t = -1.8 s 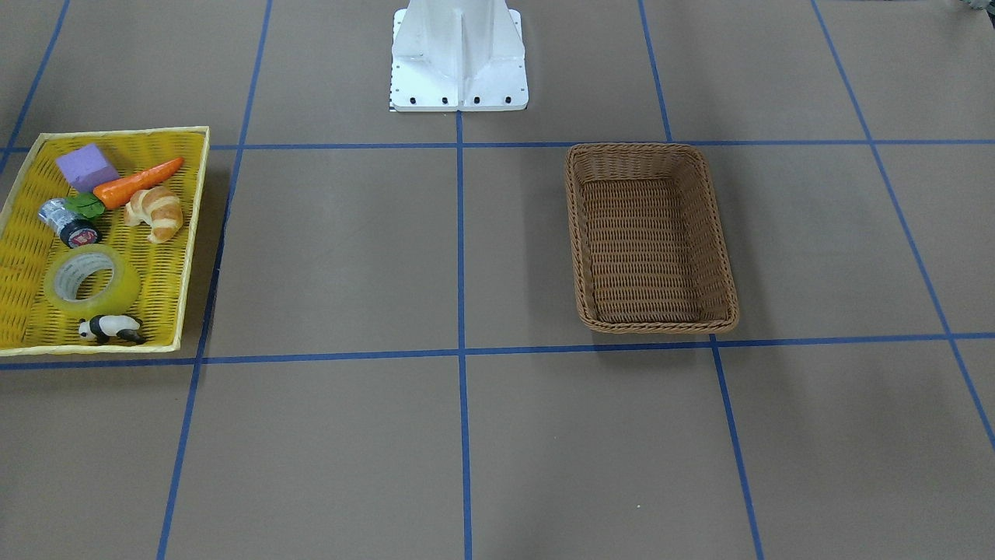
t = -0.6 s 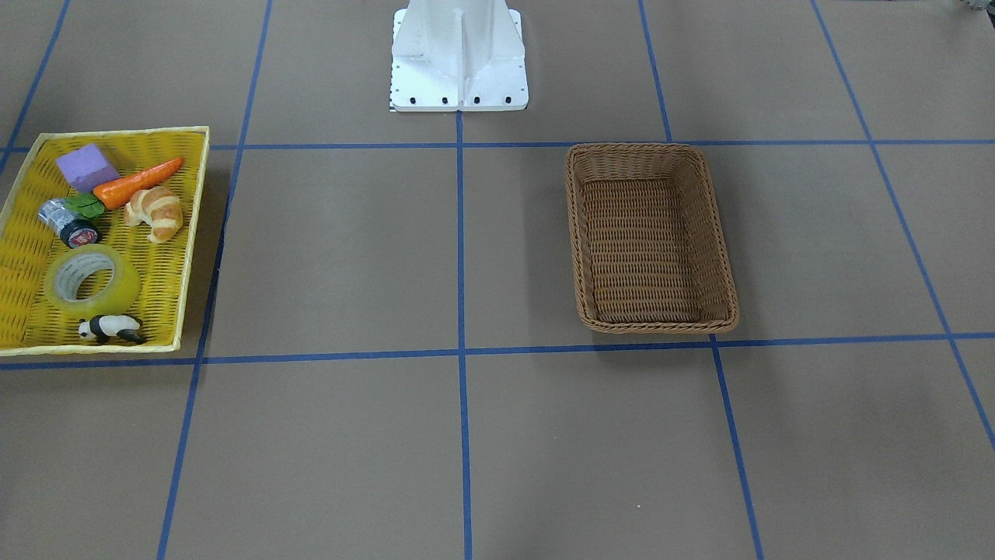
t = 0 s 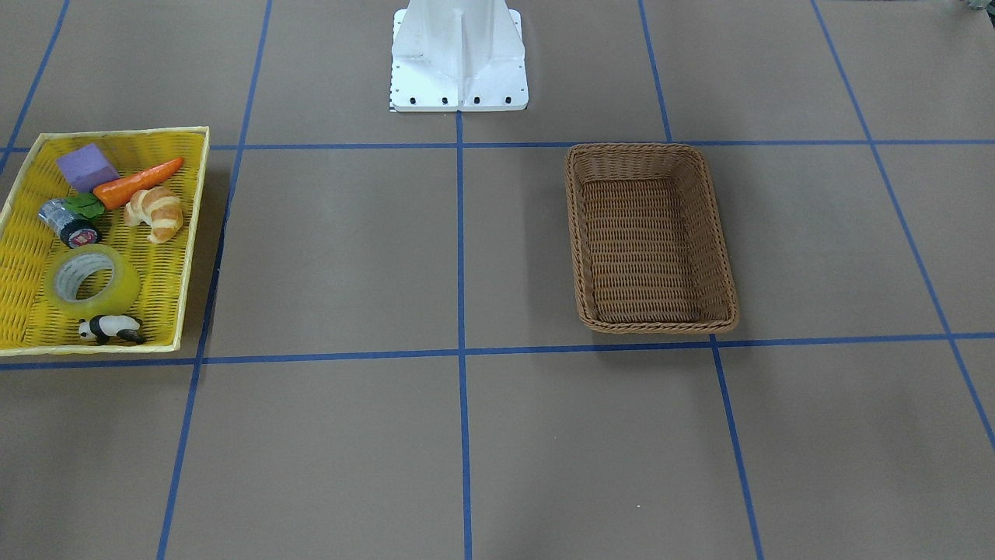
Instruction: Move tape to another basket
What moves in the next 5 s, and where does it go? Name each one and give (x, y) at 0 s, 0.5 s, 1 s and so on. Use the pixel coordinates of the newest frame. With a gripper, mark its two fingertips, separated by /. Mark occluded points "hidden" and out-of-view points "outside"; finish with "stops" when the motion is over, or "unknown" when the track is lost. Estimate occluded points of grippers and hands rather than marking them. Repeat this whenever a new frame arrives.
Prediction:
yellow tape roll: (92, 282) (92, 282) (92, 282) (92, 282) (92, 282) (94, 281) (98, 280) (121, 277) (160, 278) (207, 275) (308, 237)
robot's left gripper: outside outside outside outside outside outside outside outside outside outside/(981, 274) (939, 288)/(900, 278)
robot's right gripper: outside (40, 256)/outside (58, 265)/outside (70, 271)/(7, 300) (78, 272)/(18, 300) (88, 271)/(33, 297) (84, 281)/(56, 295) (64, 288)/(50, 295) (88, 290)/(74, 298) (184, 291)/(171, 299) (293, 259)/(283, 266)

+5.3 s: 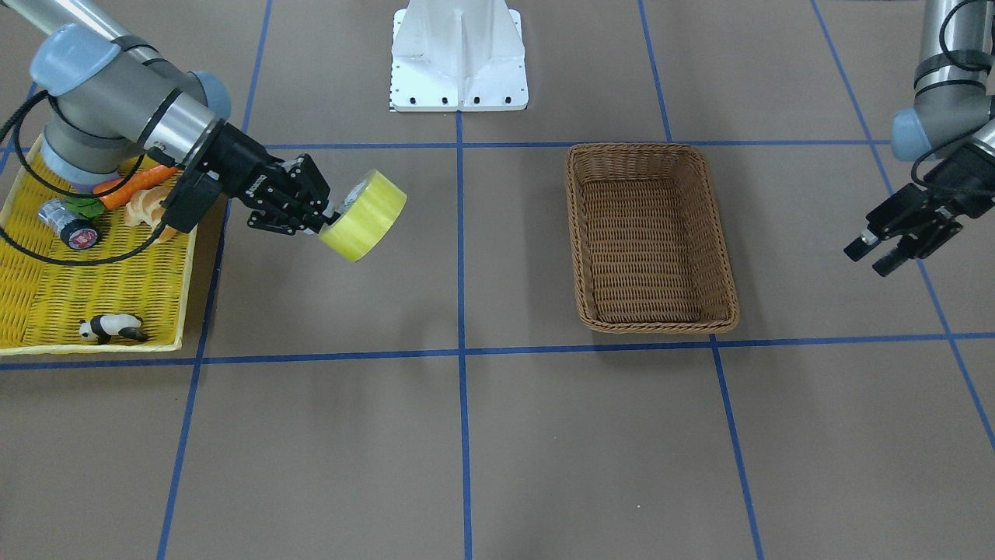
yellow tape roll: (362, 216) (428, 148) (465, 101) (480, 85) (489, 77) (493, 73) (494, 72) (495, 72) (497, 74) (500, 75) (524, 100)
robot's left gripper: (876, 272)/(848, 257) (763, 228)/(766, 205) (627, 178)/(647, 152) (566, 124)/(586, 96) (537, 99)/(552, 72) (512, 85)/(523, 59) (496, 81)/(504, 56) (492, 80)/(498, 57) (488, 77)/(492, 59) (486, 70)/(487, 65) (491, 74)/(491, 69)
robot's right gripper: (349, 229)/(341, 237) (422, 167)/(417, 177) (463, 124)/(458, 135) (484, 99)/(480, 111) (486, 98)/(482, 109) (487, 98)/(482, 109) (487, 99)/(483, 111) (490, 95)/(485, 107) (490, 91)/(485, 105) (482, 73)/(464, 121) (428, 86)/(413, 134)

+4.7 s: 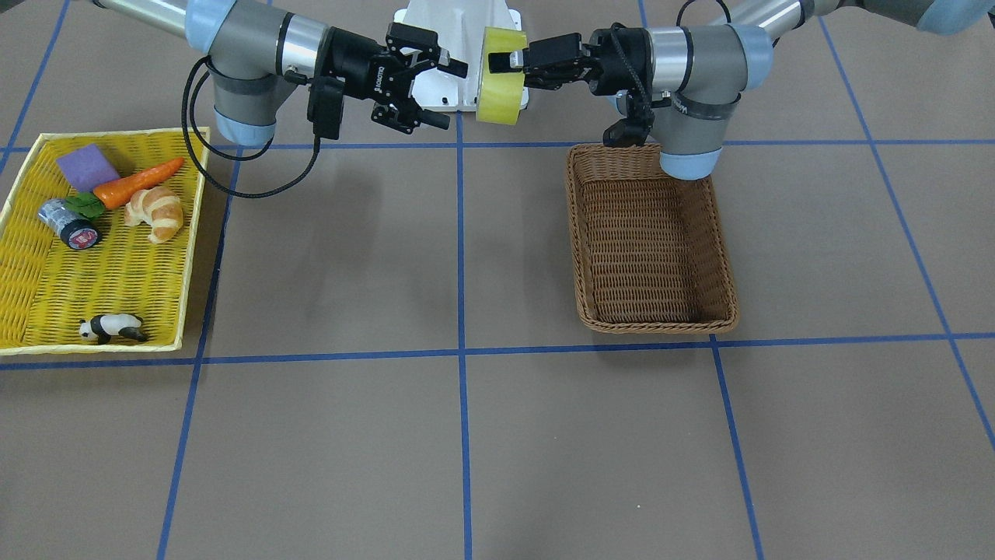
yellow tape roll: (501, 76) (542, 118) (584, 160) (626, 202) (663, 220) (705, 239) (718, 244) (694, 231) (669, 218) (648, 221) (635, 239)
robot's left gripper: (488, 70)/(490, 64) (499, 98)/(499, 93) (549, 169)/(546, 165) (602, 205)/(595, 202) (639, 218)/(630, 215) (668, 233)/(659, 228) (728, 242)/(716, 235) (719, 201)/(705, 197) (643, 194)/(630, 191) (630, 219)/(617, 217) (648, 224)/(604, 218)
robot's right gripper: (469, 75)/(452, 123) (382, 113)/(366, 160) (253, 216)/(228, 261) (89, 299)/(39, 345) outside outside outside outside outside outside outside

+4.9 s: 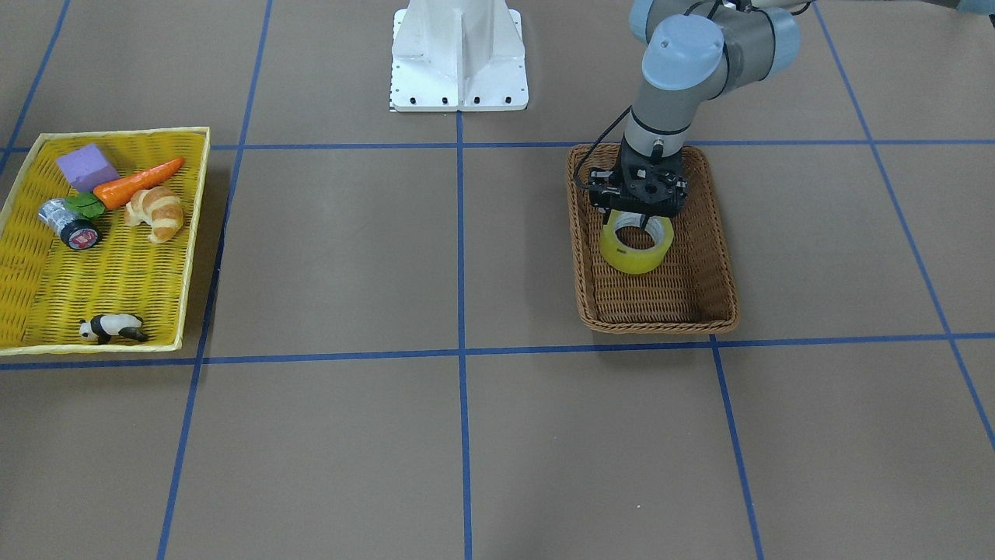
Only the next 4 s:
robot's left gripper: (640, 225)/(610, 221) (686, 233)/(628, 225) (869, 260)/(801, 248) outside outside outside outside stops

